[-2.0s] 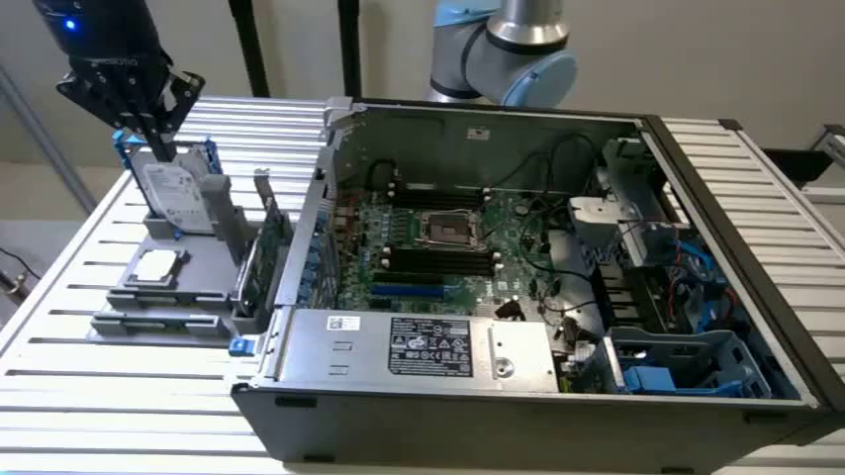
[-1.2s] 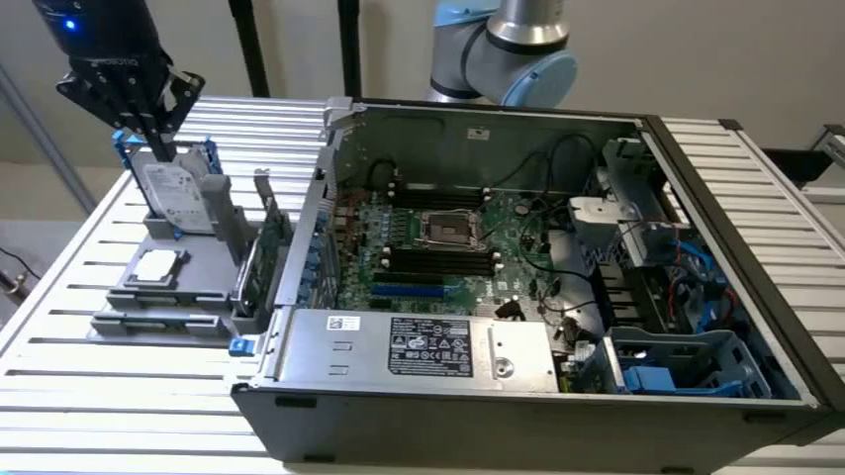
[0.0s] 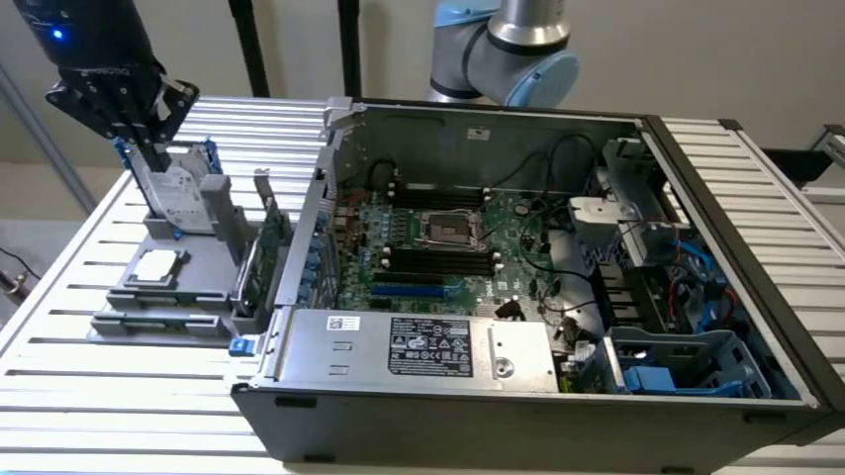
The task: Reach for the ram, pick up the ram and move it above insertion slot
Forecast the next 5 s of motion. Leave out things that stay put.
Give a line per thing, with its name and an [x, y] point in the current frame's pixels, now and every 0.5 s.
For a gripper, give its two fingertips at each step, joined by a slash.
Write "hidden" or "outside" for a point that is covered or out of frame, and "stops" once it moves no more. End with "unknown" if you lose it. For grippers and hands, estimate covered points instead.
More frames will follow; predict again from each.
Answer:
gripper: [165, 167]/[164, 167] [157, 179]/[156, 179] [146, 194]/[146, 194] [131, 212]/[131, 212] stops

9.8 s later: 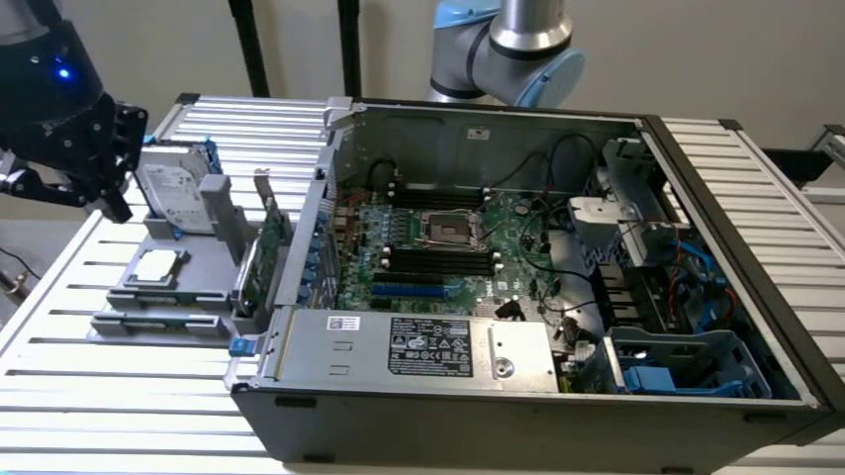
gripper: [122, 219]/[121, 220] [122, 220]/[121, 221] [122, 221]/[121, 222] [121, 222]/[121, 223] [121, 223]/[121, 223] [123, 220]/[119, 226] [128, 214]/[113, 234] [131, 220]/[116, 239] [134, 228]/[120, 248] [136, 237]/[122, 257] [138, 246]/[124, 267]

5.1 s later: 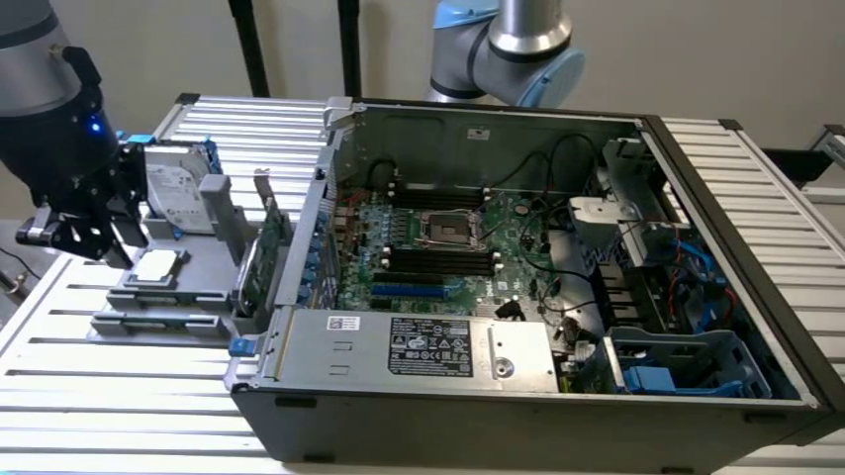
gripper: [139, 248]/[124, 268] [141, 256]/[127, 276] [144, 263]/[130, 284] [146, 271]/[132, 291] [148, 279]/[135, 300] [150, 286]/[137, 307] [152, 293]/[140, 314] [155, 298]/[143, 319] [158, 304]/[146, 324] [161, 308]/[150, 329] [164, 313]/[153, 334]

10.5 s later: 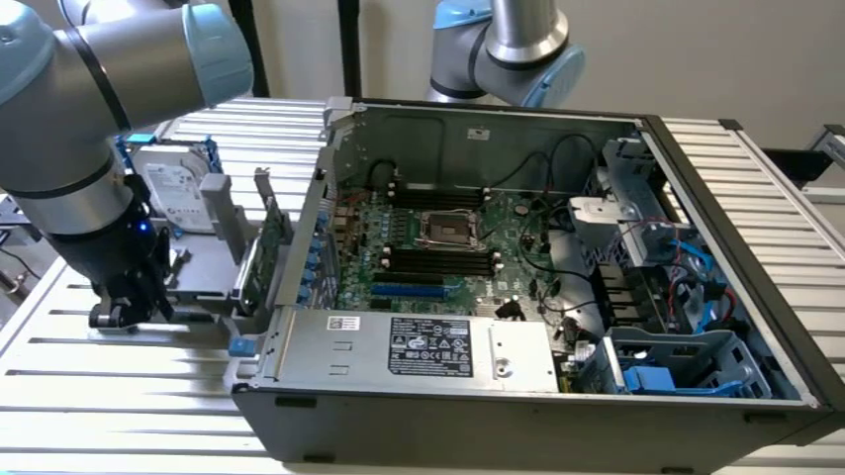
green RAM stick: [156, 318] [151, 312] [145, 303] [139, 290] [142, 278] [146, 264] [150, 248] [156, 232] [164, 216] [181, 203] [193, 195]
gripper: [163, 320]/[162, 323] [160, 315]/[159, 318] [154, 306]/[153, 308] [148, 294]/[147, 296] [148, 280]/[146, 283] [154, 266]/[153, 269] [162, 251]/[161, 254] [171, 235]/[170, 237] [181, 217]/[179, 220] [196, 199]/[195, 202] [221, 192]/[220, 195]

